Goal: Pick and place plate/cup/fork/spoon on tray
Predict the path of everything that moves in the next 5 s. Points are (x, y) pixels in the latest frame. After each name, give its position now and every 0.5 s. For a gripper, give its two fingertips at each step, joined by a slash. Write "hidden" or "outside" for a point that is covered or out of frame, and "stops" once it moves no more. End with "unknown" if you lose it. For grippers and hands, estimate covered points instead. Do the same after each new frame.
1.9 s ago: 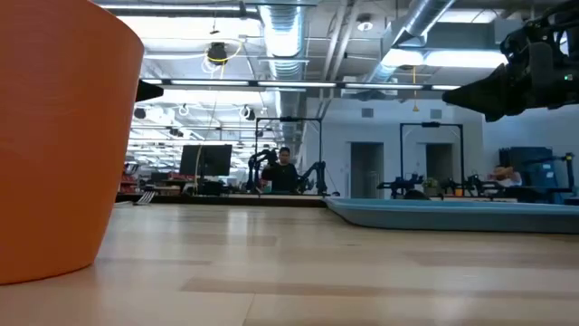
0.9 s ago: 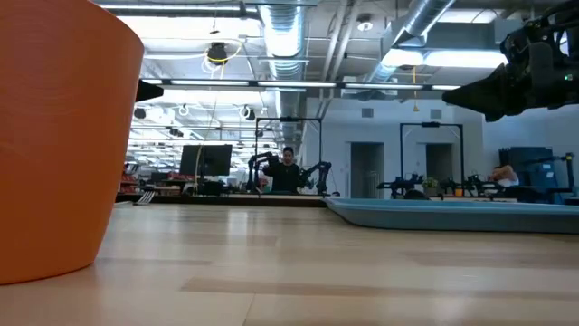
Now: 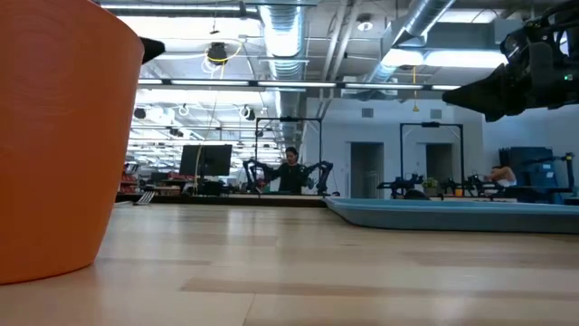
blue tray: (475, 215) (475, 215) (475, 215) (475, 215) (475, 215) (475, 215) (469, 215) (454, 215) (429, 207) (375, 193) (320, 179)
robot's left gripper: (165, 47)/(165, 47) (230, 78)/(230, 78) (295, 133)/(295, 133) (321, 178)/(325, 175) (325, 206)/(341, 199) (324, 204)/(334, 199) (330, 205)/(334, 203) (328, 203)/(331, 201) (330, 177)/(333, 175) (314, 145)/(315, 144) (284, 124)/(285, 123)

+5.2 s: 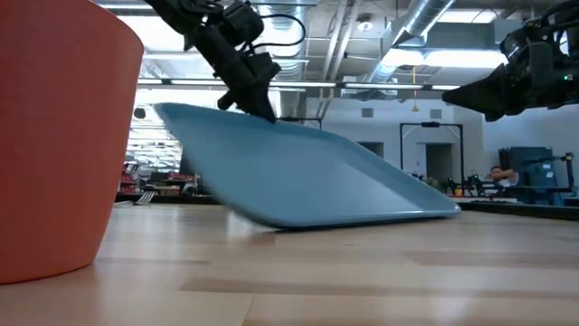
blue tray: (299, 174) (286, 182) (307, 193) (314, 216) (314, 216) (315, 215) (321, 215) (323, 215) (321, 215) (322, 216) (310, 215)
robot's left gripper: (273, 122)/(273, 122) (278, 131)/(279, 131) (303, 147)/(303, 147) (304, 164)/(304, 164) (288, 156)/(288, 156) (215, 206)/(215, 206) (227, 210)/(227, 210) (214, 180)/(214, 180) (192, 207)/(192, 207) (184, 210)/(184, 210) (176, 211)/(176, 211)

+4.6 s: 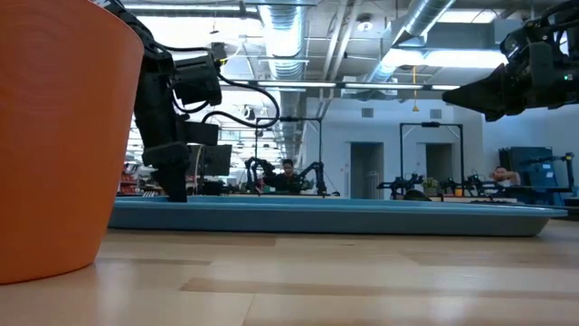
blue tray: (322, 216) (305, 215) stops
robot's left gripper: (182, 211)/(182, 211) (171, 207)/(171, 207) (254, 160)/(254, 160) (276, 160)/(276, 160) (234, 157)/(234, 157) (229, 153)/(229, 153) (230, 151)/(230, 151) (228, 153)/(228, 153) stops
robot's right gripper: (444, 101)/(443, 102) (444, 101)/(443, 102) (444, 101)/(443, 102) (444, 101)/(443, 102) (444, 68)/(443, 70) (435, 144)/(435, 145) (424, 187)/(424, 187) (440, 215)/(440, 215) (453, 212)/(453, 211) (437, 217)/(437, 217) (430, 210)/(430, 210)

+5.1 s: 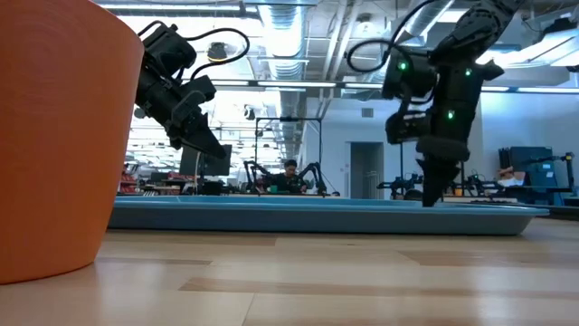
metal fork: (129, 202) (129, 202) (129, 202) (129, 202) (129, 202) (129, 202) (129, 202) (129, 202) (130, 201) (133, 196) (156, 165)
robot's left gripper: (226, 157)/(226, 157) (232, 150)/(232, 150) (229, 151)/(229, 151) (170, 153)/(175, 152) (128, 172)/(141, 172) (117, 197)/(129, 201) (126, 198)/(134, 200) (125, 199)/(132, 201) (126, 204)/(130, 205) (126, 204)/(127, 204) (162, 161)/(162, 161)
robot's right gripper: (426, 205)/(426, 205) (391, 157)/(391, 157) (384, 123)/(384, 124) (386, 125)/(386, 125) (385, 124)/(385, 124) (384, 119)/(384, 119) (384, 119)/(384, 119) (383, 114)/(383, 115) (383, 113)/(383, 113) stops

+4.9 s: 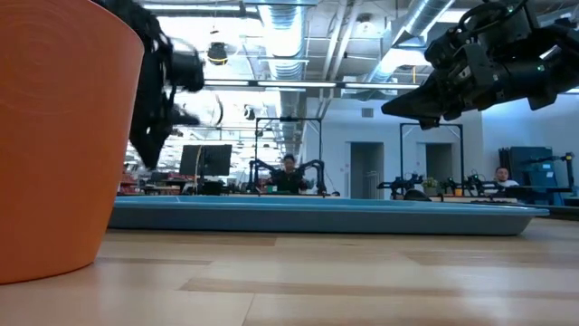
metal fork: (152, 168) (172, 157) (182, 183) (179, 191) (176, 195) (177, 202) (177, 206) stops
robot's left gripper: (152, 170)/(152, 170) (173, 159)/(173, 159) (183, 185)/(183, 185) (177, 194)/(177, 194) (177, 202)/(177, 202) (168, 207)/(168, 207) (173, 210)/(173, 210) (168, 209)/(175, 210) (162, 208)/(168, 209) (184, 188)/(190, 190) (227, 165)/(230, 166)
robot's right gripper: (384, 109)/(384, 109) (388, 105)/(388, 106) (390, 103)/(390, 103) stops

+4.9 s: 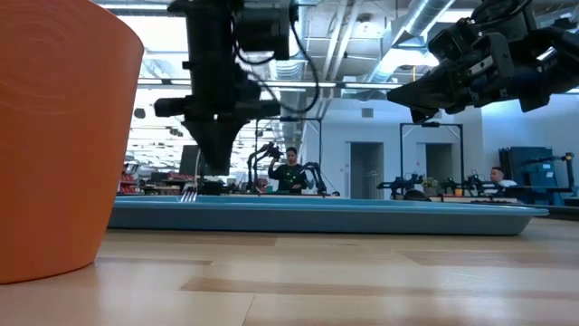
orange cup: (43, 139) (43, 139) (43, 139) (43, 139) (59, 136) (136, 125) (213, 113) (280, 116) (303, 175) stops
robot's left gripper: (216, 169)/(221, 170) (263, 157)/(263, 157) (215, 73)/(210, 67) (82, 4)/outside outside (40, 40)/outside (141, 50)/(140, 50) (282, 87)/(282, 87) (308, 146)/(308, 146) (307, 144)/(307, 143) (330, 81)/(330, 78)
robot's right gripper: (390, 96)/(390, 97) (398, 119)/(398, 119) (391, 105)/(391, 105) (401, 107)/(401, 107) (400, 113)/(400, 114) (402, 117)/(401, 118) (405, 124)/(405, 124) (407, 128)/(407, 128) stops

